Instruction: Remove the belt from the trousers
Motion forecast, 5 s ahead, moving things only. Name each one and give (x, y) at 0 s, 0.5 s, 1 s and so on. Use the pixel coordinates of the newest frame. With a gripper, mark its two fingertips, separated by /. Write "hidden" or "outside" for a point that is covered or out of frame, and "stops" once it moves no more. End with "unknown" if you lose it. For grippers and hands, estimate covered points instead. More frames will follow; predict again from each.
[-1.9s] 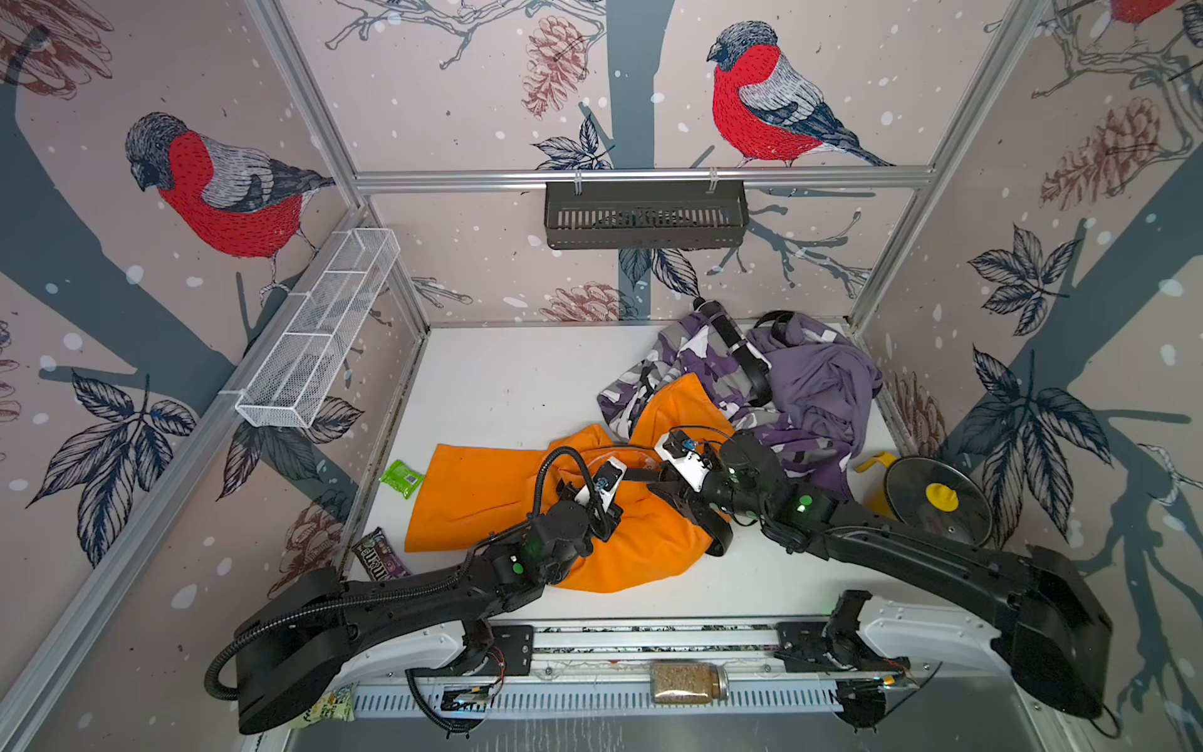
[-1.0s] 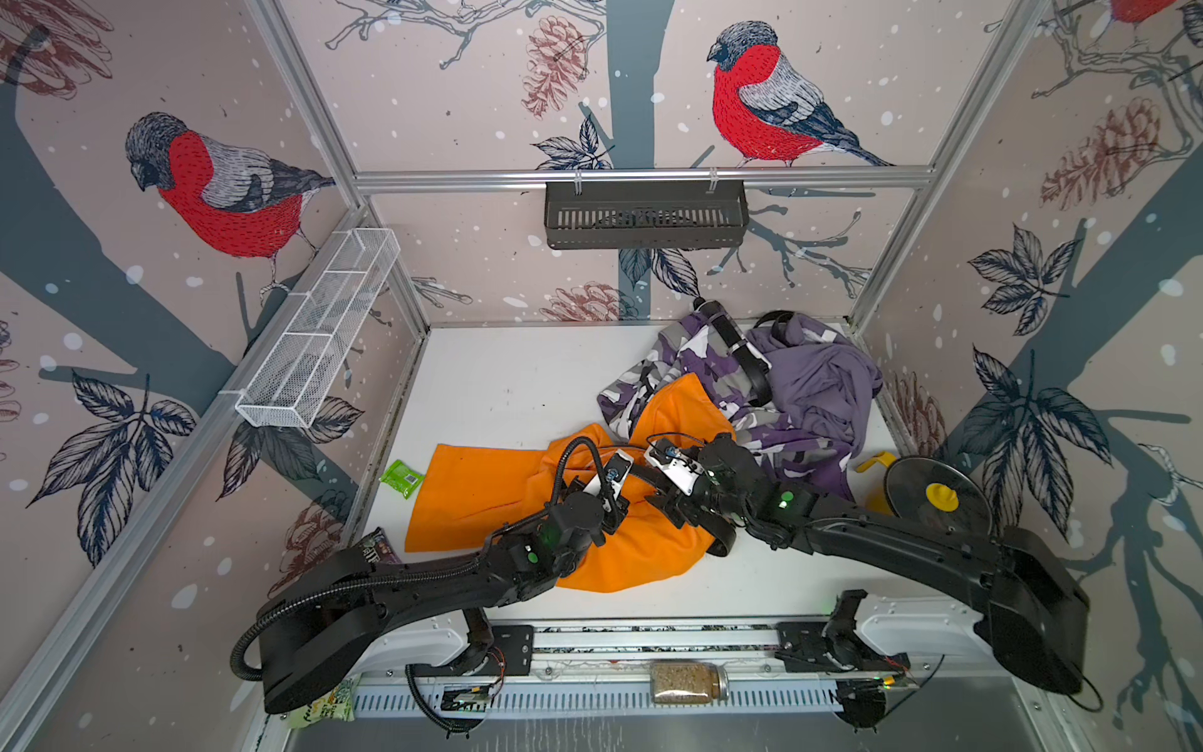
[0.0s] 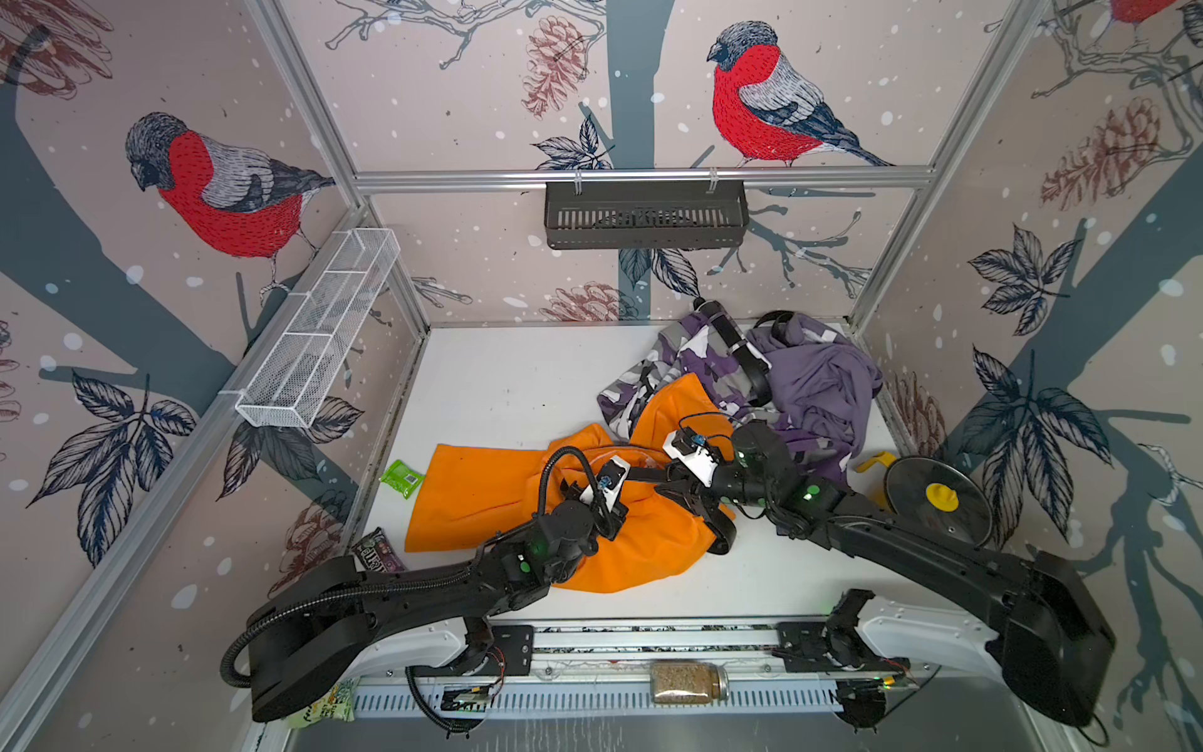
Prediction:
black belt: (671, 494) (670, 474) (685, 468) (683, 483) (677, 495) (674, 498) (673, 498) (673, 498) (675, 493) (675, 481) (678, 484)
robot's left gripper: (618, 472)/(621, 474) (624, 456)/(627, 458) (633, 414)/(666, 448) (661, 425)/(664, 430) (633, 453)/(636, 456) stops
robot's right gripper: (660, 486)/(668, 468) (668, 469)/(676, 450) (682, 454)/(691, 432) (677, 465)/(685, 443) (661, 503)/(674, 473) (651, 493)/(667, 460) (654, 487)/(666, 463) (657, 487)/(669, 466) (669, 479)/(680, 460) (678, 470)/(687, 453) (665, 478)/(675, 461)

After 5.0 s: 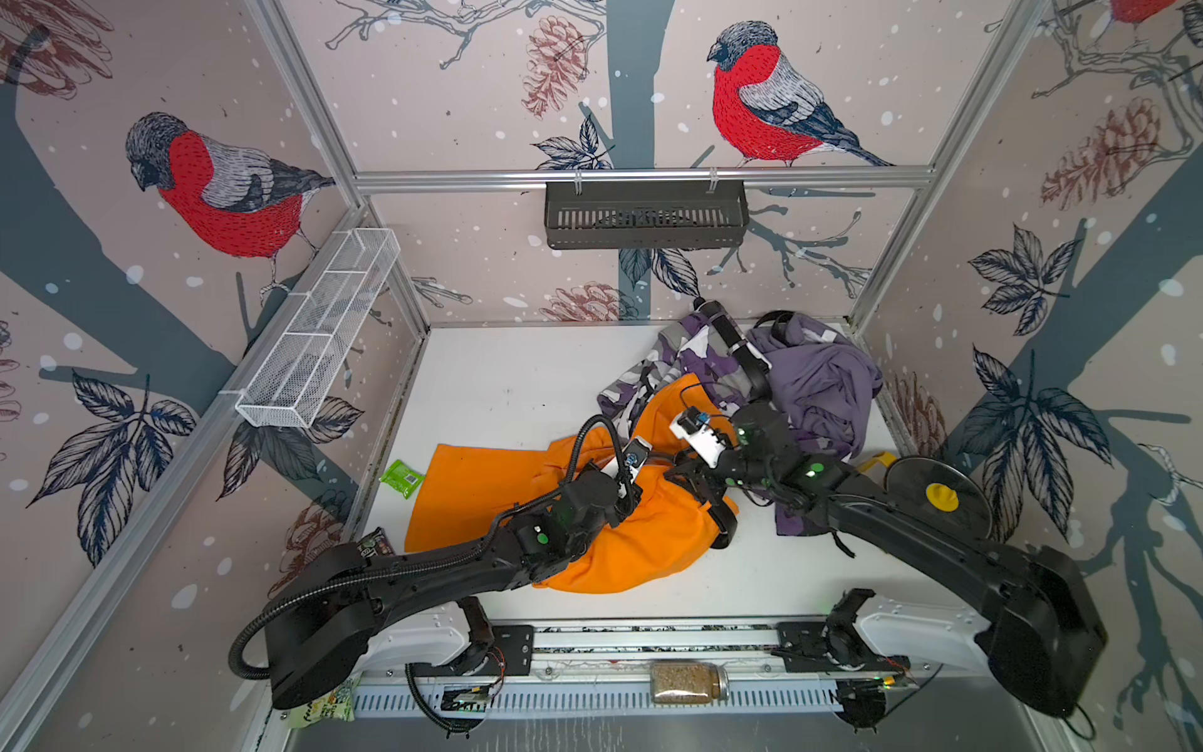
robot's left gripper: (630, 455)/(633, 457) (620, 458)/(623, 460) (618, 458)/(622, 460) (617, 460)/(620, 462) (611, 465)/(614, 467) (608, 465)/(611, 467) (606, 465)/(609, 467) (602, 465)/(605, 467) (620, 441)/(623, 443) stops
robot's right gripper: (668, 472)/(678, 456) (667, 486)/(692, 453) (660, 481)/(683, 448) (658, 471)/(674, 447) (667, 463)/(670, 457) (651, 480)/(665, 450) (643, 477)/(655, 450) (648, 468)/(651, 460) (643, 476)/(654, 439) (655, 482)/(667, 445) (649, 478)/(660, 449)

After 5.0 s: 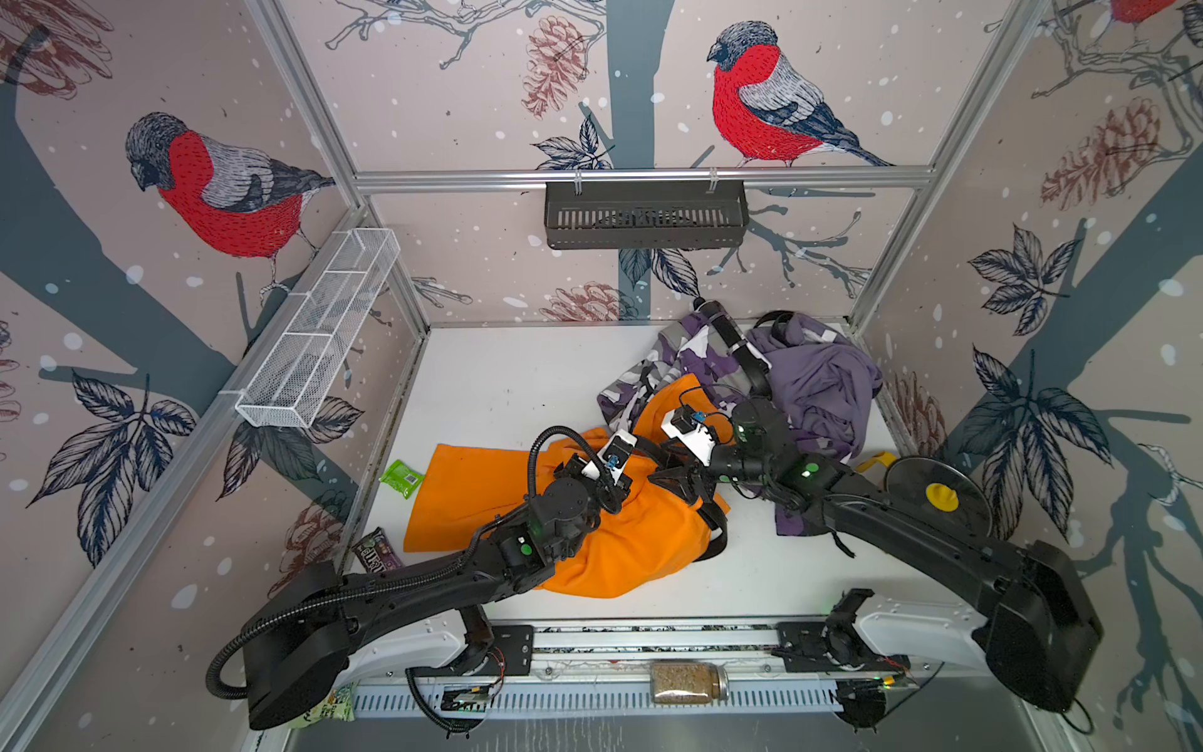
black belt: (669, 479) (669, 479) (669, 479) (663, 472) (647, 459) (631, 456) (616, 454) (616, 450) (633, 443) (652, 436) (656, 435)
robot's left gripper: (620, 436)/(623, 438) (618, 437)/(621, 440) (618, 437)/(621, 440) (613, 438)/(616, 440) (589, 426)/(593, 427) (547, 411)/(550, 411) (536, 423)/(539, 423) (539, 408)/(557, 407) (520, 410)/(575, 421) (582, 387)/(630, 427) (634, 385)/(653, 411)
robot's right gripper: (649, 478)/(660, 449) (653, 474)/(659, 457) (649, 482)/(659, 458) (656, 473)/(664, 455) (666, 464)/(675, 446) (657, 463)/(664, 445) (654, 466)/(660, 449) (658, 456)/(666, 439) (665, 456)/(673, 440) (674, 458)/(683, 443) (678, 460)/(687, 444)

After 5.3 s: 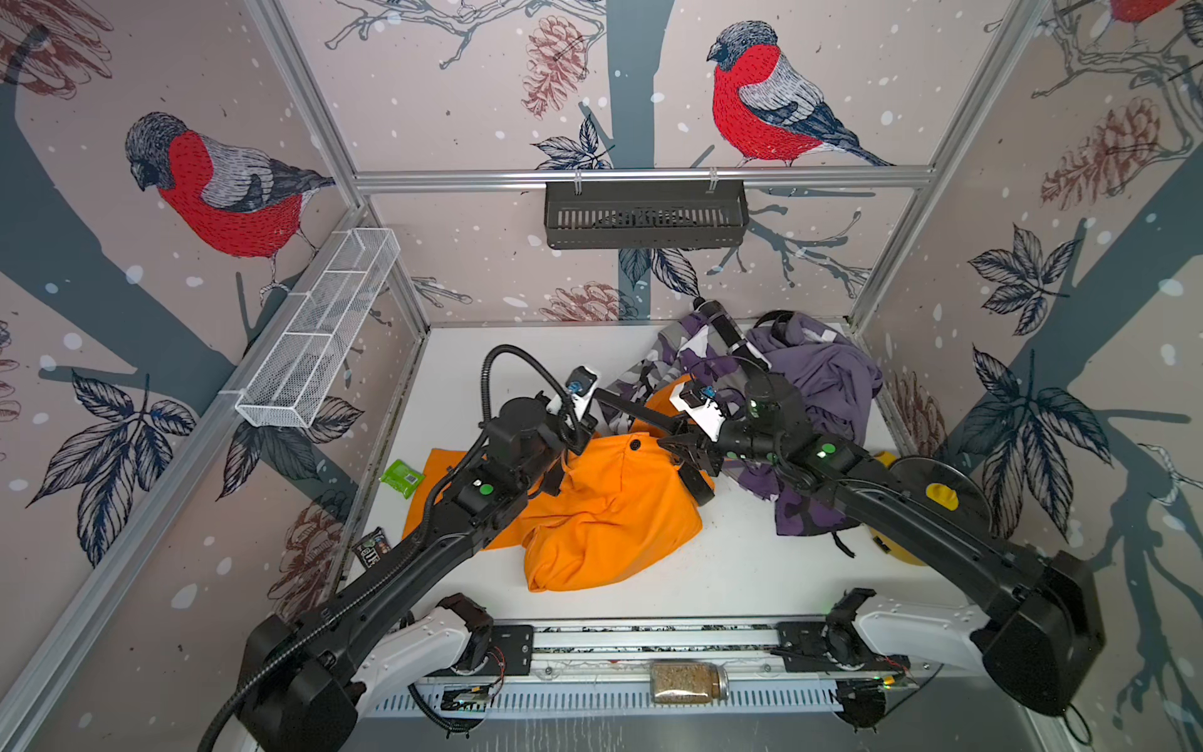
black belt: (630, 429) (618, 436) (623, 439) (627, 441) (631, 447) (631, 461) (626, 478) stops
robot's left gripper: (586, 383)/(590, 386) (573, 408)/(576, 410) (574, 463)/(578, 464) (542, 402)/(595, 419) (587, 385)/(628, 418) (607, 440)/(610, 442) (603, 449)/(606, 451) (592, 453)/(596, 455) (589, 454)/(592, 455) (587, 455)/(591, 456) (580, 462)/(583, 463)
robot's right gripper: (664, 443)/(673, 426) (654, 446)/(661, 428) (648, 455)/(654, 440) (648, 449)/(657, 432) (651, 449)/(659, 431) (662, 481)/(676, 453) (645, 488)/(661, 449) (629, 490)/(648, 453) (625, 486)/(640, 456) (625, 478)/(633, 462) (632, 476)/(639, 456)

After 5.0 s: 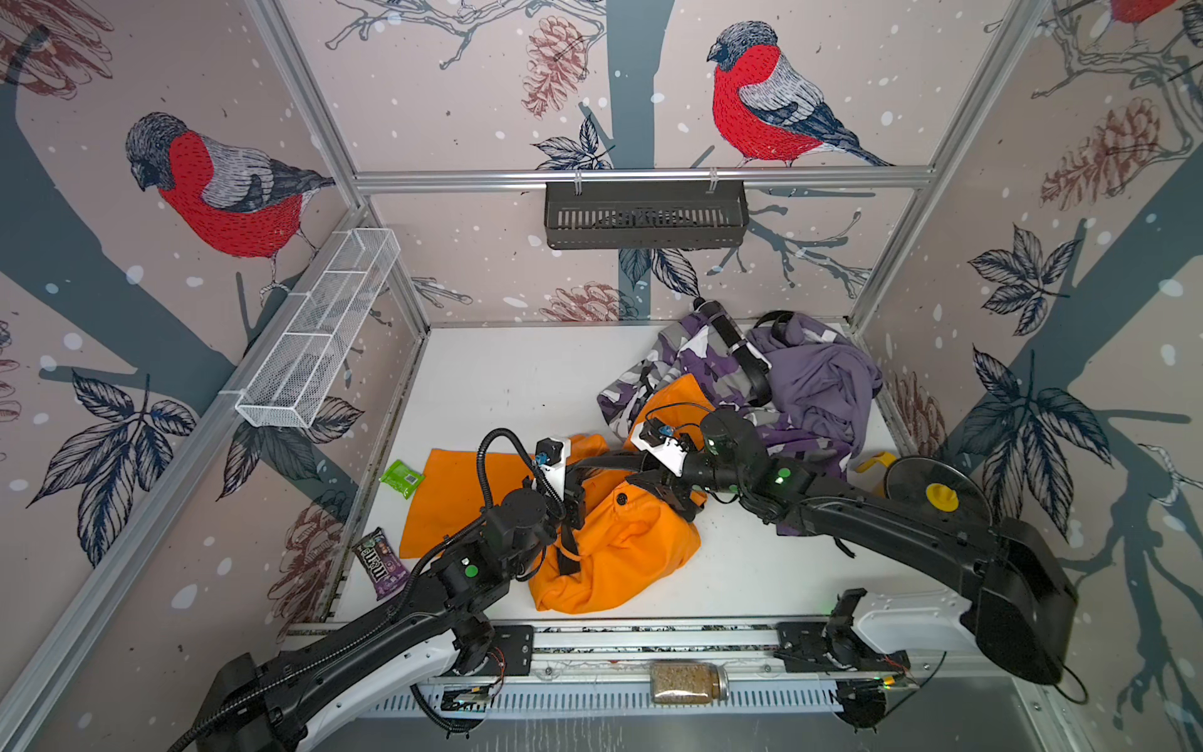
black belt: (618, 481) (620, 479) (628, 479) (634, 476) (640, 473) (645, 455) (652, 443) (653, 449) (641, 463) (629, 477) (621, 485)
robot's left gripper: (580, 462)/(583, 463) (583, 462)/(586, 463) (595, 465)/(599, 466) (600, 469)/(603, 470) (606, 467)/(609, 468) (574, 403)/(621, 428) (611, 376)/(652, 415) (629, 436)/(632, 438) (613, 451)/(616, 453) stops
robot's right gripper: (632, 476)/(639, 456) (638, 477)/(643, 458) (642, 485)/(649, 469) (659, 468)/(666, 452) (667, 473)/(673, 455) (669, 439)/(676, 418) (669, 443)/(675, 421) (674, 463)/(684, 435) (656, 485)/(672, 443) (632, 483)/(651, 445) (625, 473)/(638, 449)

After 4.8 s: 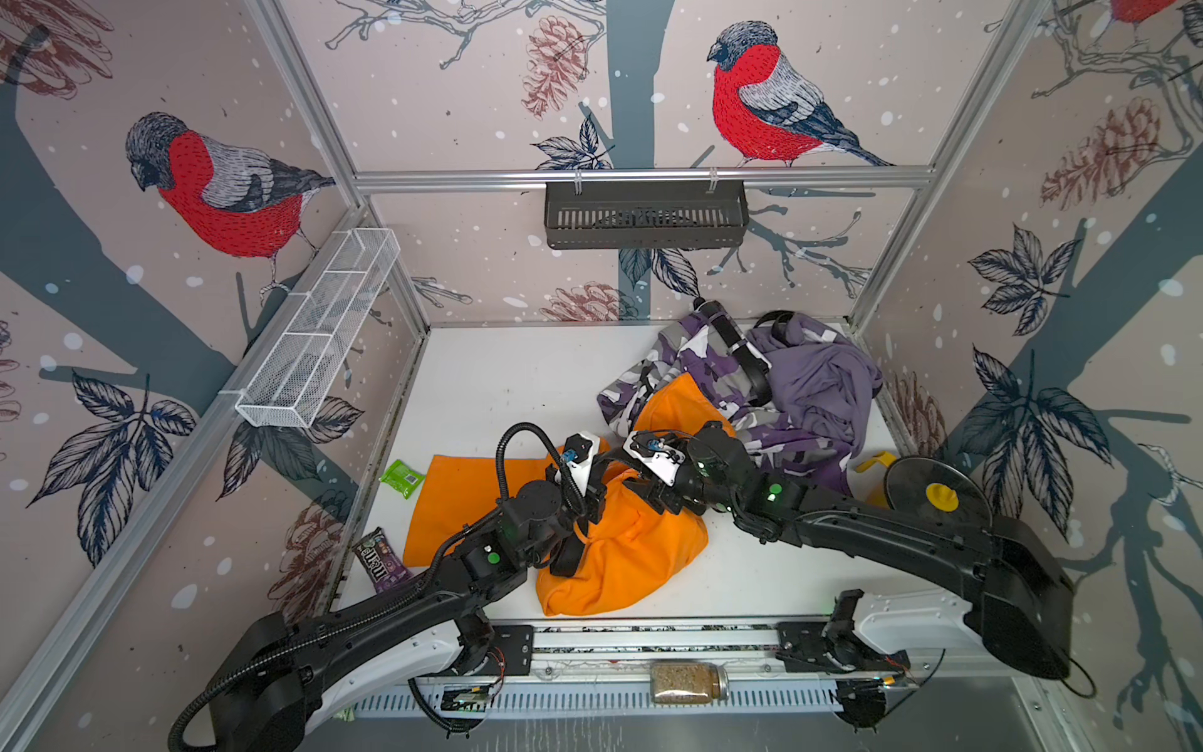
robot's right gripper: (625, 483)/(643, 448) (627, 471)/(637, 452) (623, 488)/(639, 453) (624, 479)/(638, 450) (628, 474)/(638, 454) (645, 469)/(654, 449) (646, 469)/(653, 450) (631, 480)/(634, 460) (626, 484)/(629, 465) (631, 478)/(633, 458) (639, 475)/(642, 457)

